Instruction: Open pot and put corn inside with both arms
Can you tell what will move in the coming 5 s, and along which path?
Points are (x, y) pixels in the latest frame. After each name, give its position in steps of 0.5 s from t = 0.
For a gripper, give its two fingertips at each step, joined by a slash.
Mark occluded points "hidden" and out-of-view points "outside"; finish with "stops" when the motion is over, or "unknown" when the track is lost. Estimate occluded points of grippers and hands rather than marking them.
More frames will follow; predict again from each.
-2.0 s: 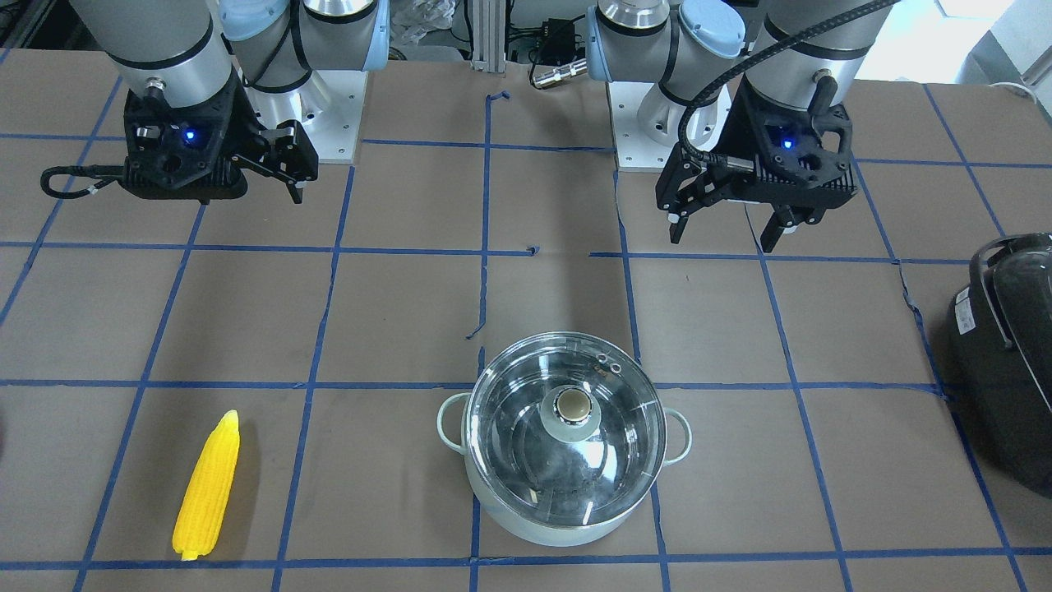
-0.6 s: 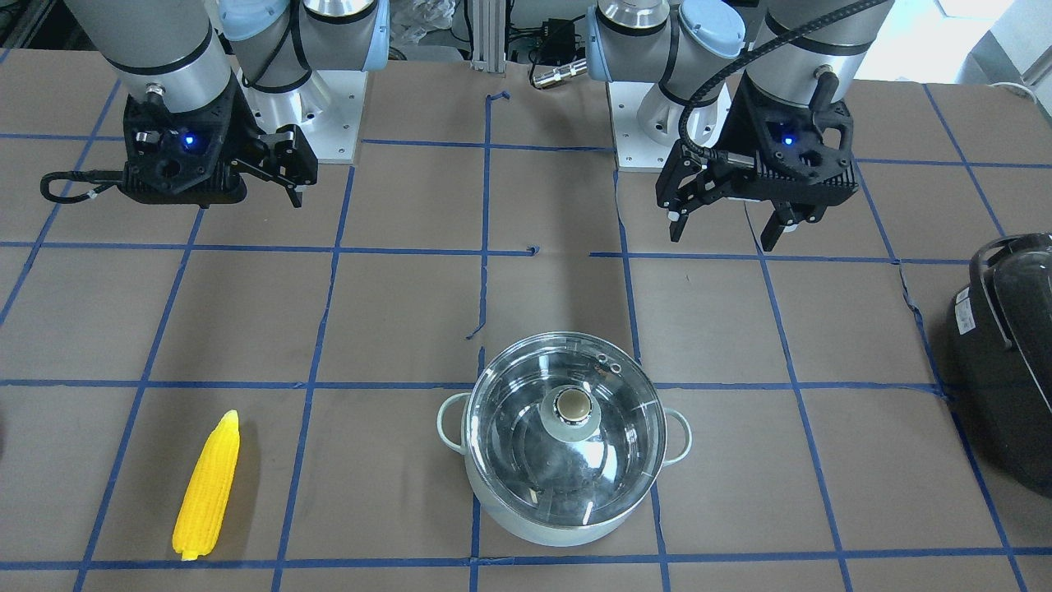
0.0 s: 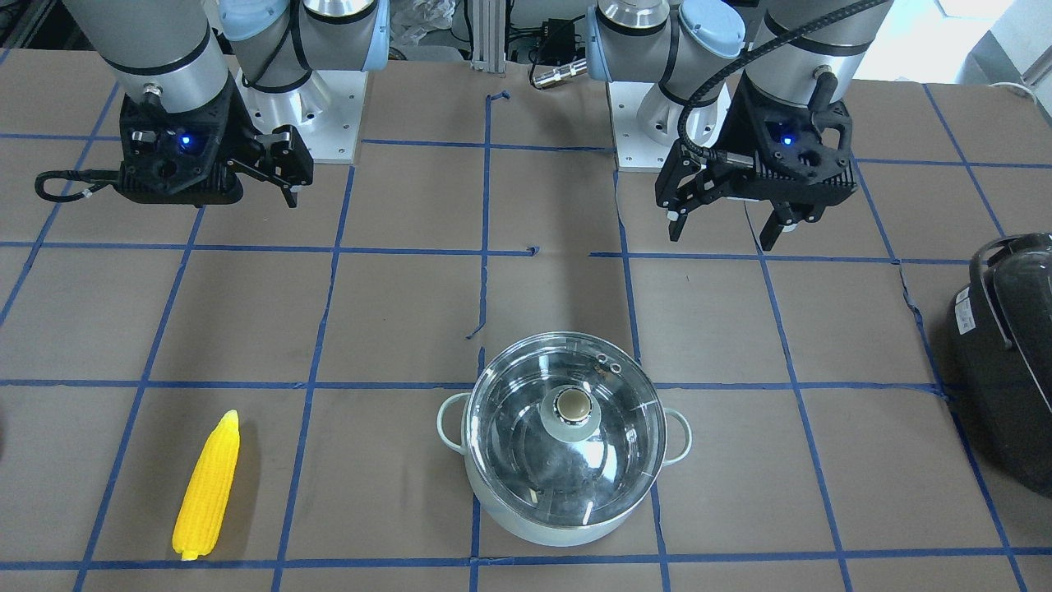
glass pot lid: (564, 428) (564, 428) (564, 428) (564, 428) (564, 428) (564, 428) (569, 426) (659, 410) (748, 393) (838, 376) (820, 408)
robot's left gripper: (759, 246)/(675, 238) (757, 257)/(675, 249) (725, 330)/(645, 327) (648, 394)/(569, 393) (606, 411)/(530, 412) (589, 414)/(534, 415) (589, 413)/(548, 414) (679, 409)/(635, 408) (821, 363)/(775, 360) (886, 381)/(846, 377) (842, 401)/(808, 397)
robot's right gripper: (292, 206)/(208, 206) (290, 205)/(206, 204) (290, 206)/(207, 205) (286, 202)/(200, 200) (286, 210)/(201, 205) (298, 206)/(218, 195) (295, 225)/(214, 214) (293, 271)/(211, 263) (292, 342)/(212, 335) (258, 419)/(184, 404) (234, 478)/(168, 459)

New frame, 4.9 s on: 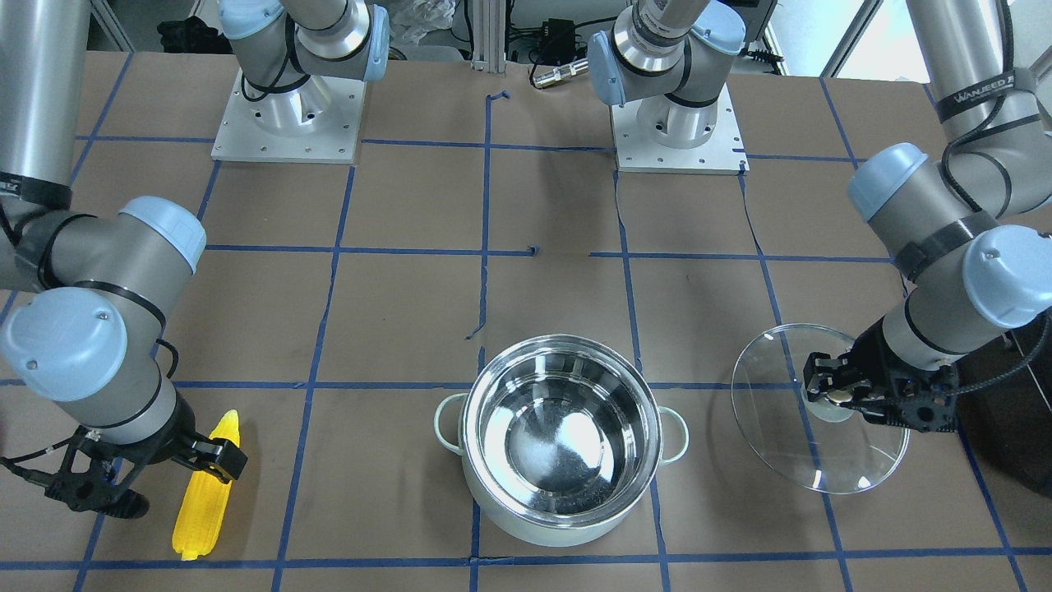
yellow corn cob: (207, 487) (207, 487) (262, 485) (325, 483) (388, 481) (498, 450) (550, 437) (560, 440) (569, 442) stops
robot's left gripper: (847, 399)/(813, 396) (840, 404)/(808, 402) (827, 397)/(796, 396) (849, 392)/(799, 390) (877, 338)/(802, 335) (799, 241)/(715, 236) (773, 219)/(692, 215) (768, 228)/(686, 226) (760, 234)/(676, 231) stops
robot's right gripper: (232, 473)/(166, 454) (245, 494)/(181, 480) (228, 497)/(189, 489) (217, 507)/(182, 502) (366, 480)/(329, 482) (528, 436)/(502, 441) (565, 422)/(539, 428) (583, 411)/(512, 428) (500, 369)/(422, 381) (346, 348)/(258, 352) (265, 291)/(175, 294)

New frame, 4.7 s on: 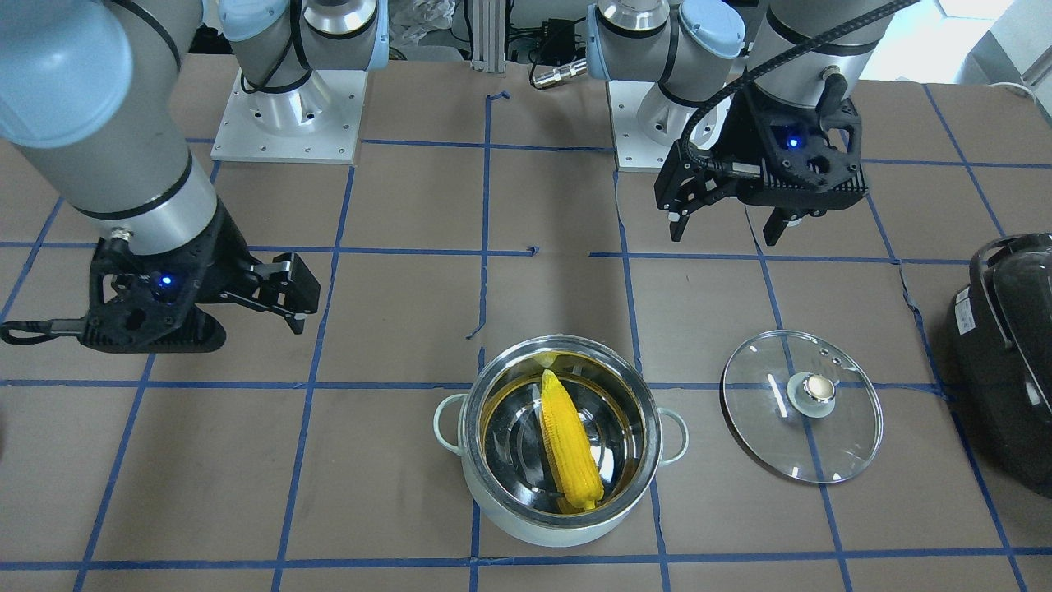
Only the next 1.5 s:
robot's right gripper: (306, 330)/(217, 332) (256, 284)/(165, 287) (255, 258)/(165, 259) (267, 233)/(180, 233)

